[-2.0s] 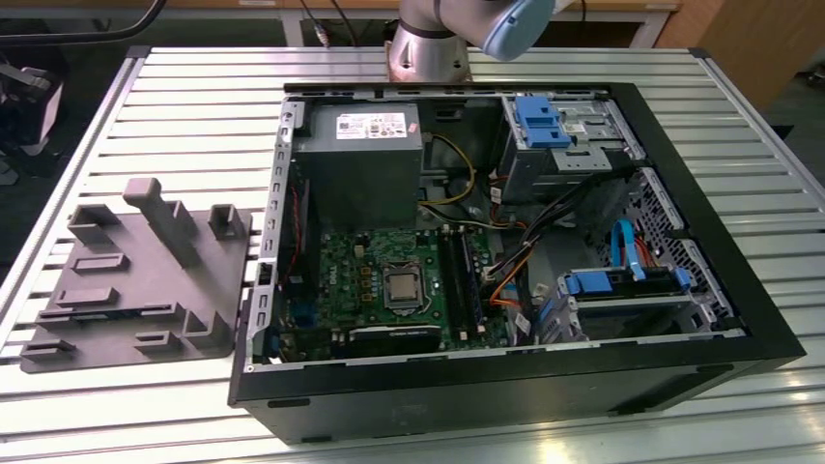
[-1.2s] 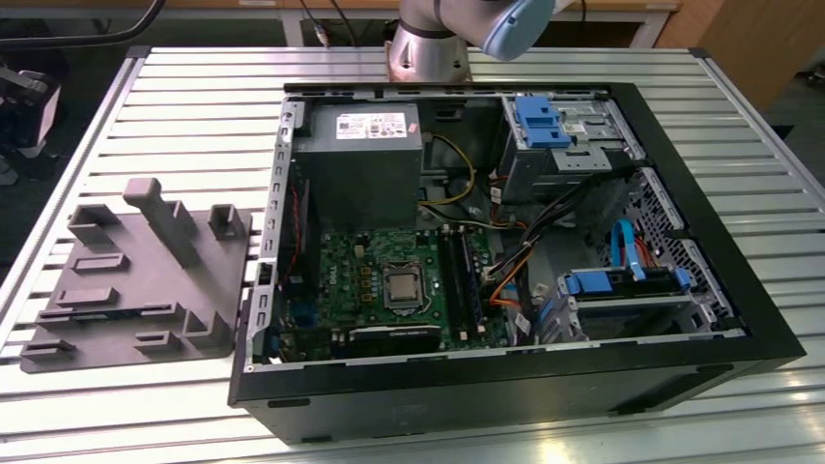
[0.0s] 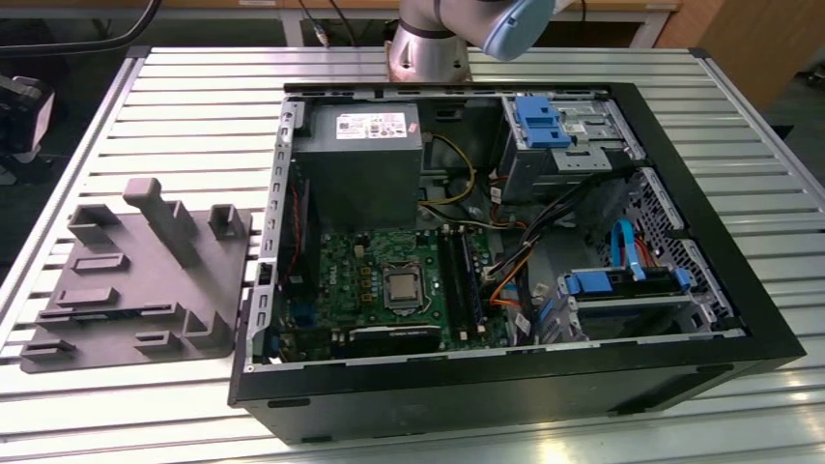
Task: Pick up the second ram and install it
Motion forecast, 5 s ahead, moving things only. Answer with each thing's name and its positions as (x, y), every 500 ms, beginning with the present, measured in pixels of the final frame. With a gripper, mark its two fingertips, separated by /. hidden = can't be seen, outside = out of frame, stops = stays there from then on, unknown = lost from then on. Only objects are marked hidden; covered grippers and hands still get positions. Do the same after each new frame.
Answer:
gripper: (42, 184)/(41, 184) (41, 186)/(40, 186) (40, 188)/(39, 188) (39, 189)/(38, 189) (38, 191)/(37, 191) (37, 193)/(36, 193) (36, 194)/(36, 194) stops

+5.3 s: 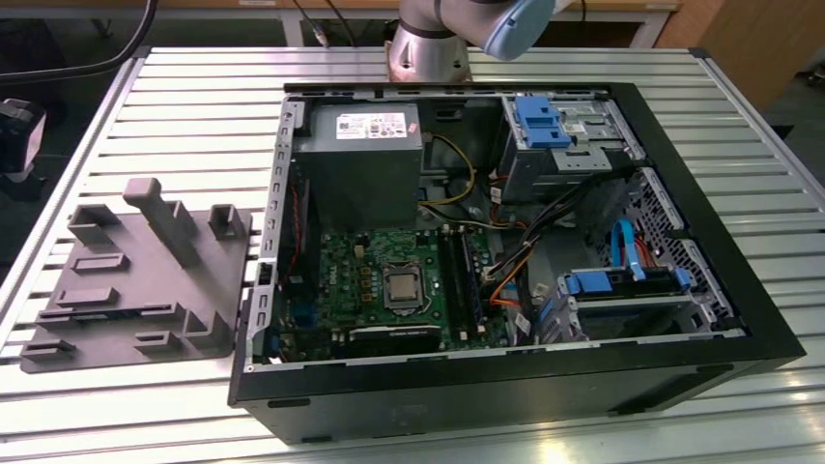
gripper: (35, 202)/(35, 202) (35, 203)/(34, 203) (35, 205)/(34, 205) (34, 206)/(34, 206) (34, 208)/(33, 208) (34, 209)/(34, 209) (35, 211)/(35, 211) (37, 213)/(37, 213) (39, 216)/(39, 216) (41, 218)/(41, 218) (43, 221)/(43, 221)

